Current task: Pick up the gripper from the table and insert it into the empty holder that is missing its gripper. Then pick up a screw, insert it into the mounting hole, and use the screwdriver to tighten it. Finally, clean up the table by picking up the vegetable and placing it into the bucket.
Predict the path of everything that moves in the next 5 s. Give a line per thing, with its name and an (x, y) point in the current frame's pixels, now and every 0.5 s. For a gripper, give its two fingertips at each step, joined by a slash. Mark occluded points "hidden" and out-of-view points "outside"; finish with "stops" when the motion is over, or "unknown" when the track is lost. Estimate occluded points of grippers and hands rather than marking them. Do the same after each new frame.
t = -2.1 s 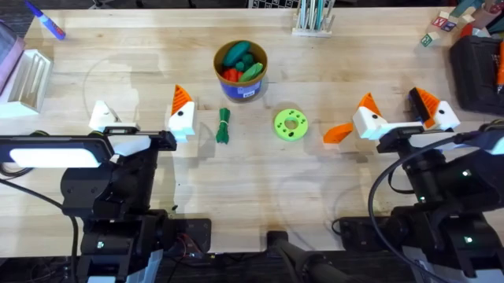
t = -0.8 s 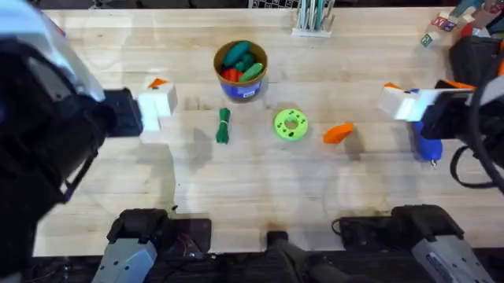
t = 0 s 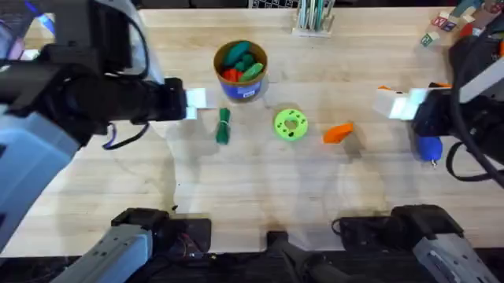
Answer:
left gripper: (126, 94)/(203, 97) (150, 96)/(232, 108) (147, 66)/(236, 78) (144, 51)/(237, 64) (153, 83)/(235, 100) (170, 97)/(241, 112) (172, 100)/(241, 114) (178, 100)/(246, 119) (189, 102)/(255, 129) (196, 103)/(260, 136) (197, 103)/(261, 136)
right gripper: (379, 87)/(431, 83) (379, 87)/(431, 83) (379, 87)/(431, 83) (379, 87)/(431, 83) (379, 87)/(431, 83) (379, 87)/(431, 83) (379, 87)/(431, 83) (372, 97)/(421, 90) (356, 122)/(393, 100) (338, 149)/(359, 109) (332, 150)/(348, 119)

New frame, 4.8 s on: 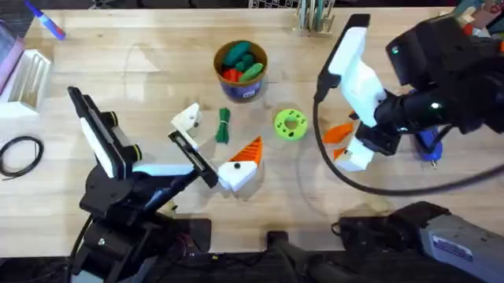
orange gripper finger: (338, 133) (338, 133) (342, 130) (346, 127) (334, 137) (333, 137) (333, 137) (333, 137) (323, 116) (313, 96) (291, 95)
right gripper: (333, 153)/(350, 116) (331, 146)/(344, 123) (337, 138)/(346, 122) (343, 132)/(350, 119) (328, 142)/(335, 129) (326, 148)/(335, 130) (327, 145)/(333, 132) (328, 141)/(332, 134) (319, 121)/(321, 113) (309, 100)/(310, 93) (288, 97)/(290, 94)

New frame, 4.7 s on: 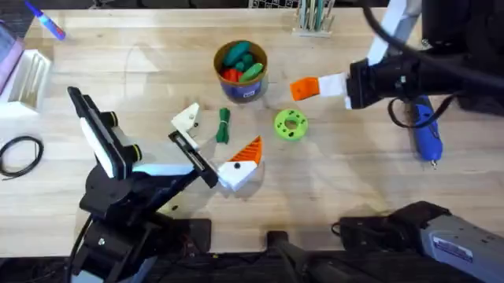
orange gripper finger: (309, 88) (279, 100) (250, 113) (232, 120) (233, 112) (234, 108) (235, 111) (230, 116) (221, 115) (217, 112) (217, 112)
left gripper: (197, 103)/(261, 136) (201, 105)/(263, 140) (205, 107)/(266, 144) (207, 107)/(267, 147) (207, 108)/(267, 148) (208, 108)/(267, 149) (209, 109)/(267, 149) (207, 108)/(266, 147) (198, 105)/(260, 137) (194, 103)/(257, 133) (195, 104)/(257, 134)
right gripper: (306, 91)/(306, 85) (277, 101)/(279, 99) (249, 110)/(252, 114) (231, 115)/(235, 122) (232, 106)/(237, 116) (234, 102)/(238, 113) (235, 105)/(239, 116) (231, 109)/(235, 120) (219, 108)/(224, 120) (214, 105)/(220, 118) (214, 105)/(220, 118)

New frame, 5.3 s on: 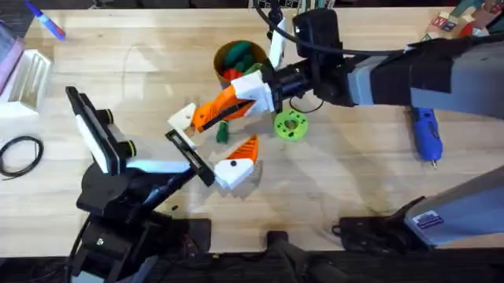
orange gripper finger: (217, 112) (211, 108) (207, 106) (201, 111) (208, 118) (220, 125) (224, 128) stops
left gripper: (194, 103)/(257, 134) (188, 102)/(253, 130) (184, 100)/(250, 126) (186, 101)/(252, 128) (209, 110)/(260, 143) (238, 120)/(270, 160) (249, 124)/(274, 167) stops
right gripper: (213, 105)/(219, 117) (208, 101)/(213, 113) (203, 99)/(208, 111) (193, 103)/(198, 115) (190, 105)/(198, 117) (189, 106)/(201, 119) (214, 85)/(226, 98) (259, 116)/(275, 113) (281, 138)/(296, 127) (285, 136)/(293, 130) (287, 135)/(292, 131)

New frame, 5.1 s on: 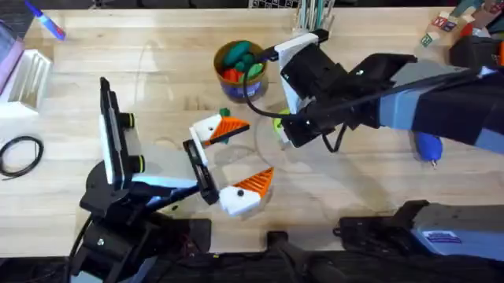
right gripper: (287, 134)/(291, 131) (282, 102)/(286, 99) (267, 75)/(271, 73) (224, 116)/(228, 114) (211, 129)/(215, 127) (210, 129)/(214, 127) (209, 129)/(213, 127) (209, 129)/(213, 127) (201, 144)/(211, 119) (235, 104)/(247, 72) (269, 133)/(302, 101)

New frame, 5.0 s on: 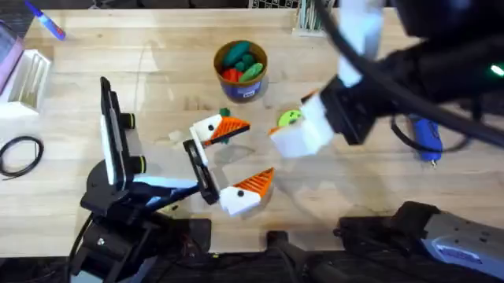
orange gripper finger: (224, 128) (229, 135) (233, 142) (237, 149) stops
small black screw: (211, 127) (214, 134) (217, 141) (220, 149) stops
blue electric screwdriver: (425, 126) (425, 126) (425, 126) (425, 126) (425, 126) (425, 126) (424, 124) (431, 105) (433, 68) (375, 49) (317, 50)
left gripper: (250, 125)/(274, 167) (254, 131)/(270, 160) (257, 137)/(266, 153) (260, 143)/(261, 146) stops
right gripper: (269, 133)/(302, 101) (310, 116)/(349, 94) (351, 99)/(395, 88) (393, 82)/(441, 81) (395, 100)/(439, 101) (398, 114)/(436, 117) (408, 110)/(434, 113) (421, 86)/(446, 93) (432, 39)/(455, 50) (382, 10)/(404, 17) (320, 14)/(340, 9)

